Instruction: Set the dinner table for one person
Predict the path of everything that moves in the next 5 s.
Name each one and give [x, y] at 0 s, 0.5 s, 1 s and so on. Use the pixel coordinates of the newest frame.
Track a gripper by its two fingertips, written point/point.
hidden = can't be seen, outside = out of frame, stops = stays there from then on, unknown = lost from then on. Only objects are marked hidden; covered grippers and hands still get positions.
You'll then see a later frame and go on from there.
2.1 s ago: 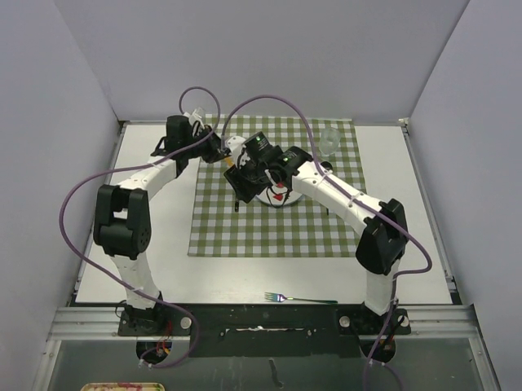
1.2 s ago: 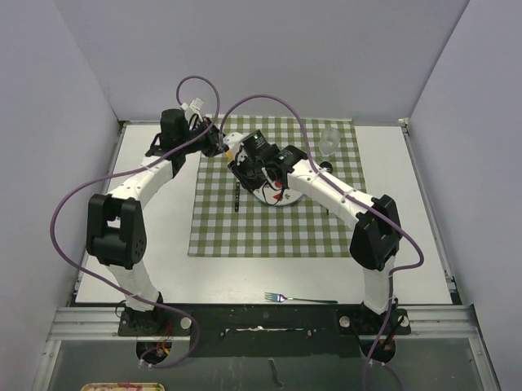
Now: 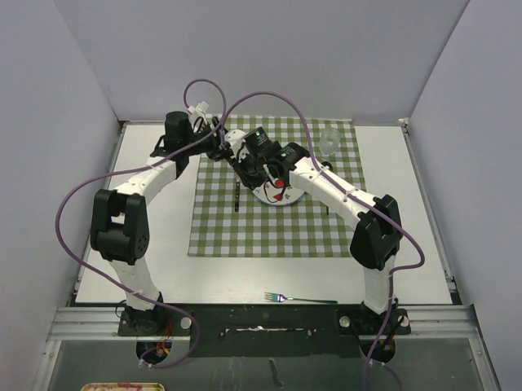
gold knife with dark handle: [237, 166] [237, 167] [237, 168] [253, 160] [300, 161] [324, 170] [325, 178] [323, 184] [321, 188] stops
robot's left gripper: [241, 149]/[246, 144] [237, 142]/[243, 136] [231, 142]/[238, 136] [215, 136]/[223, 131] [205, 135]/[214, 130] [204, 136]/[213, 131] [202, 135]/[212, 131] [204, 136]/[214, 132] [206, 135]/[215, 132] stops
robot's right gripper: [244, 184]/[247, 182] [244, 185]/[247, 182] [247, 184]/[249, 181] [262, 180]/[265, 178] [309, 181]/[312, 181] [324, 188]/[327, 189] [322, 197]/[325, 198] [320, 202]/[323, 203] [318, 207]/[321, 208] stops

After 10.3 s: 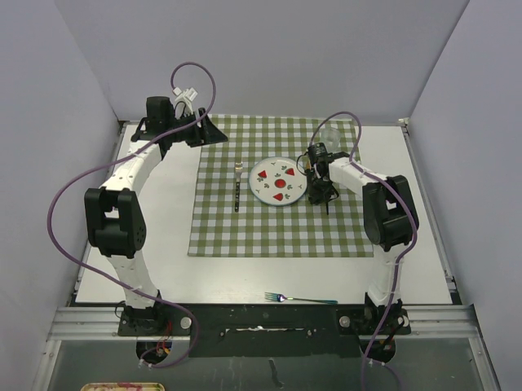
robot's left gripper: [217, 139]/[226, 138] [218, 139]/[226, 138] [218, 140]/[226, 138] [219, 140]/[227, 138] [220, 140]/[229, 138] [222, 141]/[231, 140] [224, 141]/[232, 139] [225, 140]/[234, 139] stops

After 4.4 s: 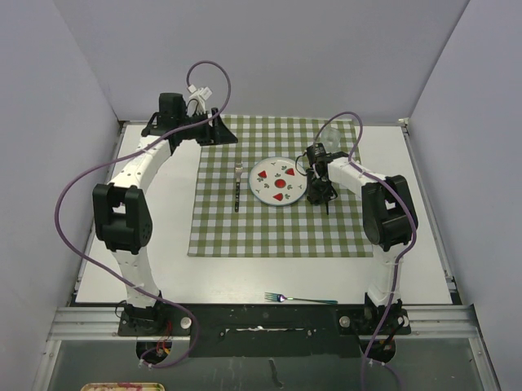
robot's left gripper: [228, 140]/[236, 139] [228, 142]/[237, 141] [229, 142]/[238, 141] [230, 142]/[238, 142] [232, 142]/[241, 141] [234, 143]/[243, 143] [235, 182]/[242, 186] [237, 208]/[242, 219] [191, 196]/[201, 210] [174, 192]/[185, 207] [145, 165]/[159, 182]
robot's right gripper: [312, 204]/[316, 204] [312, 204]/[316, 204] [312, 204]/[317, 204] [308, 205]/[316, 204] [309, 199]/[317, 198] [315, 192]/[316, 192] [314, 213]/[315, 213] [311, 235]/[312, 232] [319, 262]/[319, 257] [313, 275]/[313, 268] [311, 288]/[308, 280]

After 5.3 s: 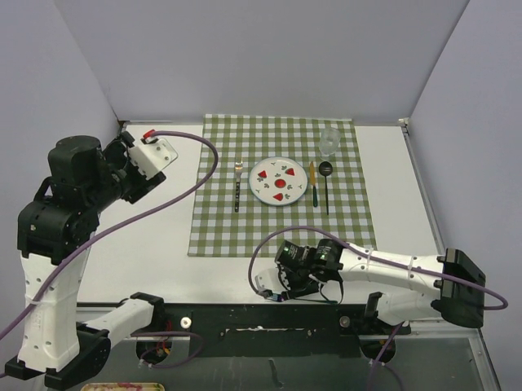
iridescent fork: [301, 300] [301, 300] [301, 300] [301, 299] [300, 296] [300, 293] [298, 290] [294, 285] [283, 276] [273, 250] [265, 228]
robot's left gripper: [132, 154]/[147, 172] [136, 165]/[149, 182] [140, 175]/[152, 192] [143, 179]/[154, 196] [145, 183]/[156, 200] [146, 185]/[156, 202] [148, 190]/[158, 207] [149, 191]/[158, 207] [145, 185]/[155, 201] [122, 161]/[137, 175] [103, 148]/[120, 160]
robot's right gripper: [302, 290]/[299, 282] [288, 296]/[286, 285] [293, 305]/[289, 294] [295, 305]/[291, 295] [294, 303]/[291, 292] [294, 299]/[291, 290] [291, 292]/[291, 292] [286, 290]/[286, 290] [277, 280]/[277, 280] [263, 248]/[263, 248] [255, 226]/[255, 226]

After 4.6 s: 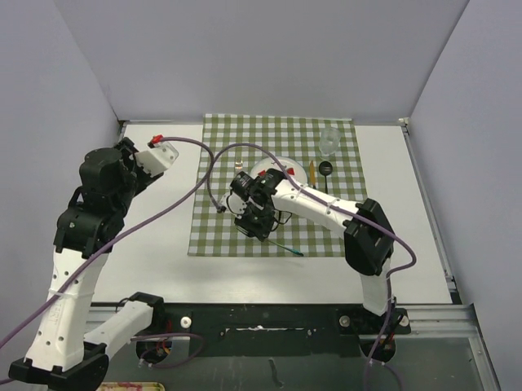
iridescent fork: [271, 242] [263, 223] [247, 205] [240, 189] [237, 177] [228, 189] [224, 192] [224, 191] [225, 188] stops
robot's left gripper: [116, 155]/[131, 168] [104, 150]/[120, 162] [109, 154]/[125, 166] [117, 164]/[132, 177] [123, 167]/[137, 179] [127, 167]/[140, 179] [131, 171]/[143, 183] [134, 174]/[146, 186] [141, 180]/[154, 191] [152, 186]/[165, 198] [155, 187]/[168, 198]
robot's right gripper: [262, 242]/[262, 242] [253, 217]/[254, 217] [243, 192]/[243, 192] [240, 181]/[240, 181] [234, 170]/[234, 170] [226, 185]/[226, 185] [223, 184]/[223, 184] [222, 184]/[223, 184] [222, 178]/[222, 178] [225, 175]/[226, 175] [226, 180]/[226, 180]

